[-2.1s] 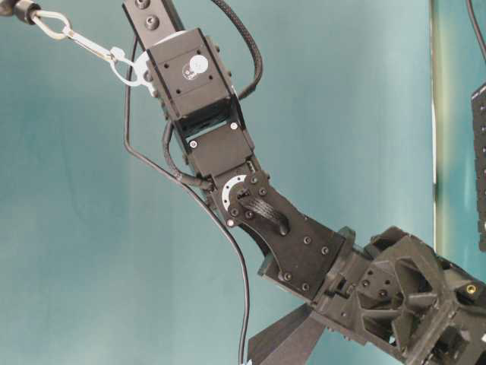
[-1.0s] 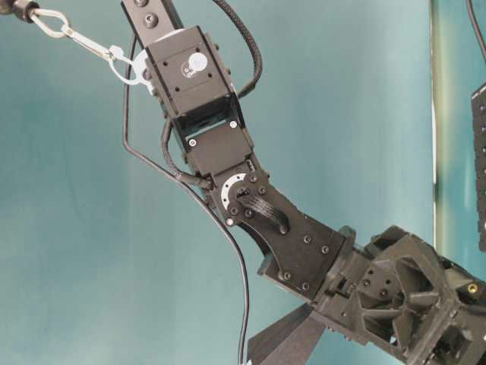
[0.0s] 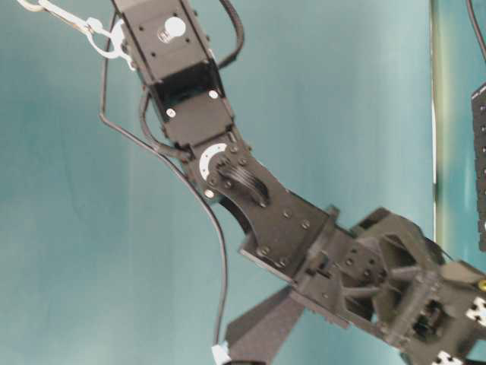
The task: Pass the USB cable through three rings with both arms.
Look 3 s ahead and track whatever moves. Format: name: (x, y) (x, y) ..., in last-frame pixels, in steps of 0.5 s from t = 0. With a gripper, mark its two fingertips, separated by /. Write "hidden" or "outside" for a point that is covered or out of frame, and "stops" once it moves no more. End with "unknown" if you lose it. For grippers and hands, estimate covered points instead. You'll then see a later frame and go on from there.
gripper: outside outside (375, 335)/(384, 327) (355, 282)/(365, 274) (331, 218)/(342, 209) (311, 167)/(324, 157) (308, 164)/(322, 153)

